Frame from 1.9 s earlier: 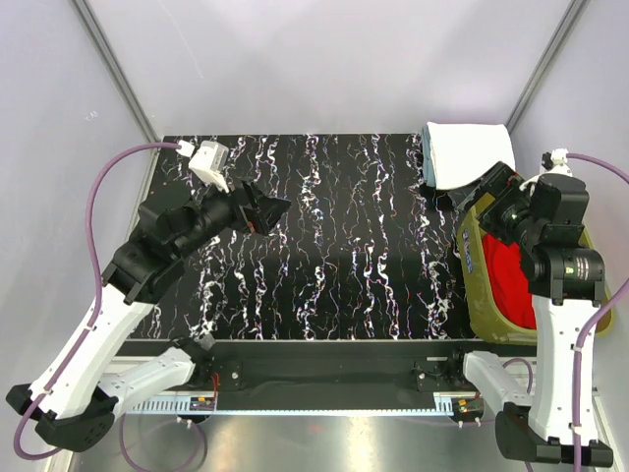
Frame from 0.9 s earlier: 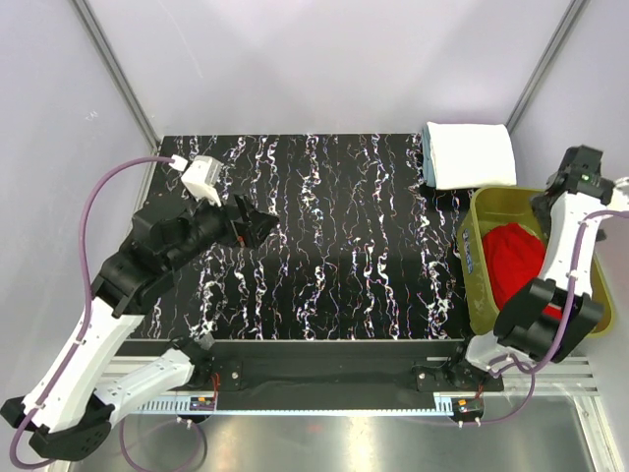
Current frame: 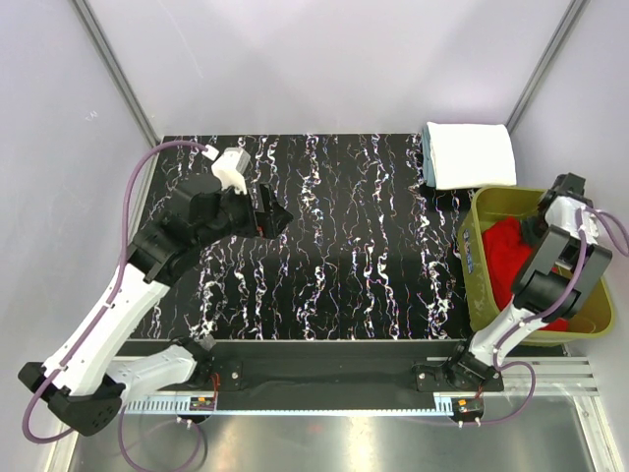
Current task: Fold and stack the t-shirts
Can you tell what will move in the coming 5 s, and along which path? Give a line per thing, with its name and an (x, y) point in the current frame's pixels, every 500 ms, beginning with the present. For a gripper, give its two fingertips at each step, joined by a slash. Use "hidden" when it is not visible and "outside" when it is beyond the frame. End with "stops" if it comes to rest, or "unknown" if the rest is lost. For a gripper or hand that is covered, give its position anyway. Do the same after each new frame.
red t-shirt: (523, 276) (536, 147) (396, 220) (323, 257) (320, 257) (322, 256) (325, 254) (328, 252) (326, 254) (323, 255) (331, 237)
robot's left gripper: (257, 211)/(290, 215) (258, 221)/(287, 219) (225, 229)/(253, 215) (237, 243)/(265, 231) (273, 256)/(287, 251) (284, 214)/(284, 214) (268, 147)/(268, 147) (279, 287)/(290, 283) (256, 234)/(279, 226) (276, 224)/(279, 223) (247, 248)/(247, 248)
robot's right gripper: (524, 241)/(524, 241) (559, 88)/(559, 88) (394, 135)/(394, 135) (348, 201)/(370, 206) (336, 224)/(355, 227) (332, 208)/(332, 208) (369, 135)/(369, 135) (379, 269)/(382, 269) (356, 237)/(368, 238) (340, 228)/(347, 227) (351, 195)/(359, 194)

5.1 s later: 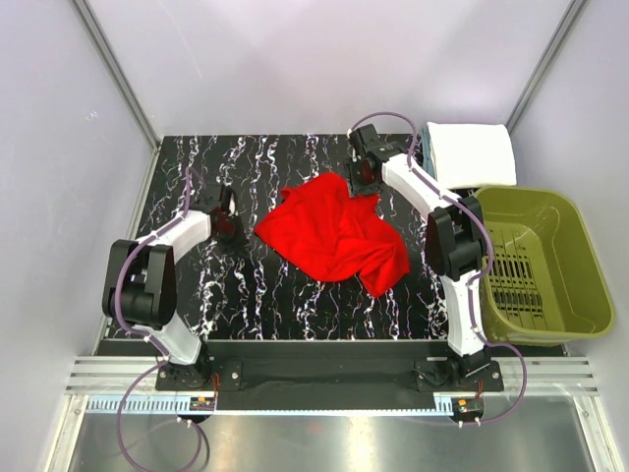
robot's left gripper: (249, 255)/(249, 255) (264, 212)/(279, 205) (287, 204)/(295, 200) (277, 215)/(277, 215) (271, 246)/(271, 246) (283, 236)/(300, 231) (319, 276)/(335, 274) (314, 279)/(331, 277) (314, 280)/(330, 278) (311, 278)/(329, 277) (315, 190)/(335, 205)
robot's right gripper: (352, 197)/(366, 195) (329, 189)/(342, 187) (330, 198)/(330, 198) (356, 190)/(356, 190) (377, 273)/(389, 274) (365, 241)/(372, 241) (370, 273)/(383, 275) (373, 237)/(386, 238) (377, 254)/(388, 254) (383, 247)/(383, 247) (365, 206)/(365, 206)

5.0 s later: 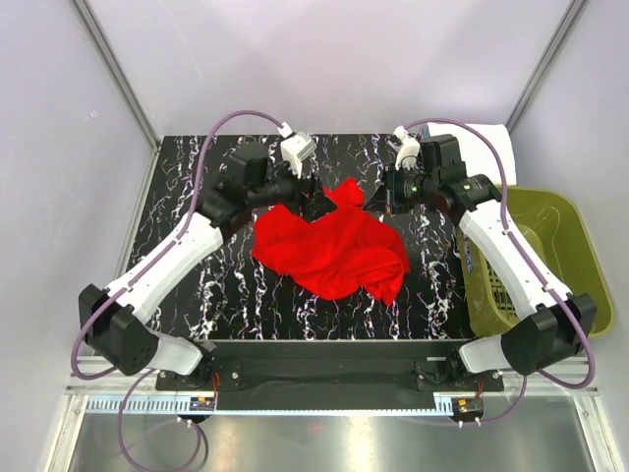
red t-shirt: (329, 243) (329, 243) (329, 243) (324, 236) (307, 214) (298, 220) (293, 229) stops
robot's left gripper: (317, 189)/(336, 205) (347, 206)/(353, 220) (358, 213)/(360, 223) (339, 200)/(339, 200) (232, 122)/(232, 122) (185, 146)/(185, 146) (160, 152)/(160, 152) (170, 152)/(170, 152) (173, 153)/(173, 153) stops
robot's right gripper: (365, 207)/(365, 207) (361, 213)/(361, 213) (360, 213)/(360, 213) (362, 198)/(380, 201) (383, 251)/(403, 257) (378, 263)/(394, 268) (361, 276)/(376, 279) (342, 279)/(356, 278) (338, 281)/(347, 278) (332, 278)/(342, 274) (332, 279)/(343, 275)

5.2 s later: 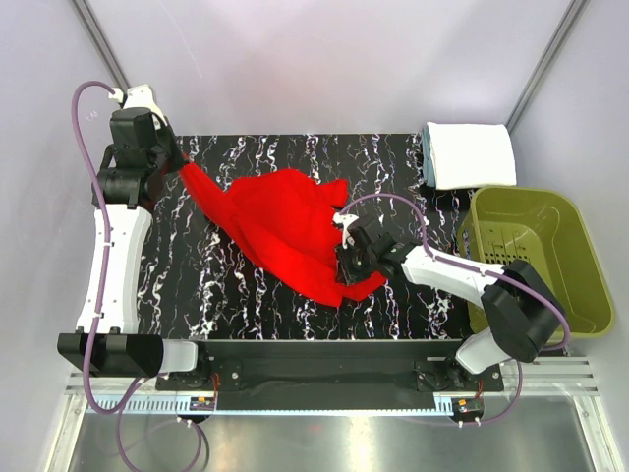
red t-shirt: (289, 229) (291, 226) (243, 214) (245, 248) (299, 269) (309, 256) (306, 216) (274, 208) (260, 259) (305, 262) (308, 249)
robot's left gripper: (176, 153)/(176, 153) (172, 142)/(172, 142) (85, 120)/(85, 120) (2, 151)/(2, 151) (202, 77)/(202, 77) (230, 137)/(230, 137) (227, 116)/(227, 116) (81, 104)/(81, 104) (63, 130)/(63, 130) (220, 71)/(220, 71) (241, 129)/(241, 129)
robot's right gripper: (337, 280)/(341, 278) (352, 231)/(352, 231) (459, 164)/(459, 164) (538, 166)/(538, 166) (402, 109)/(402, 109) (373, 151)/(373, 151) (380, 126)/(380, 126) (500, 133)/(500, 133) (523, 175)/(523, 175) (395, 131)/(395, 131) (376, 141)/(376, 141)

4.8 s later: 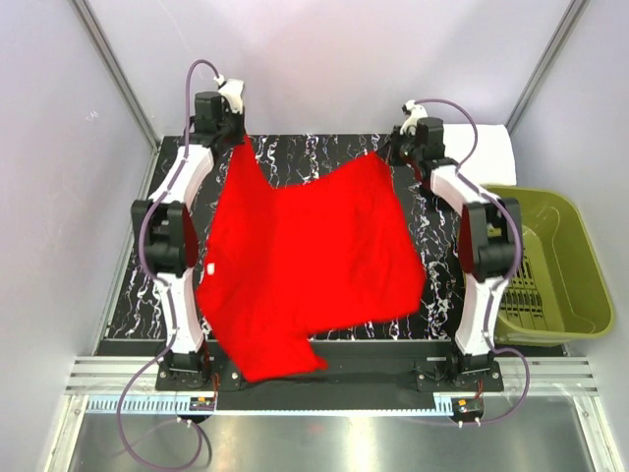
red t-shirt: (307, 256) (311, 235) (313, 227) (313, 231) (316, 236) (317, 239) stops
robot's left gripper: (242, 131)/(242, 131) (235, 123)/(235, 123) (232, 148)/(232, 148) (227, 163)/(227, 163) (231, 204)/(231, 204) (229, 212)/(229, 212) (233, 232)/(233, 232) (236, 238)/(236, 238) (242, 246)/(242, 246) (235, 249)/(245, 249) (223, 248)/(233, 247)
robot's right gripper: (378, 151)/(378, 151) (378, 131)/(378, 131) (384, 131)/(384, 131) (394, 152)/(394, 152) (402, 147)/(402, 147) (403, 157)/(403, 157) (404, 167)/(404, 167) (404, 168)/(404, 168) (406, 166)/(406, 166) (395, 177)/(407, 169) (391, 180)/(407, 180)

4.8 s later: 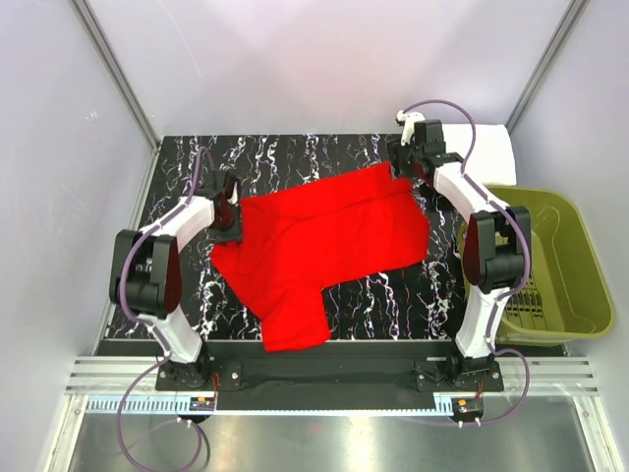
red t-shirt: (317, 243) (308, 239) (302, 236) stops
robot's left gripper: (226, 246)/(237, 245) (219, 232)/(228, 230) (216, 214)/(230, 211) (242, 207)/(253, 206) (243, 202)/(254, 203) (248, 203)/(250, 203) (249, 205)/(249, 205) (257, 191)/(257, 191) (284, 230)/(287, 231) (244, 228)/(256, 226) (232, 249)/(241, 246)
robot's right gripper: (391, 170)/(409, 167) (400, 233)/(413, 238) (391, 248)/(404, 253) (369, 223)/(383, 229) (369, 220)/(383, 226) (369, 220)/(383, 226) (370, 216)/(385, 222) (373, 222)/(388, 227) (374, 227)/(390, 233) (323, 214)/(337, 219) (288, 230)/(297, 232)

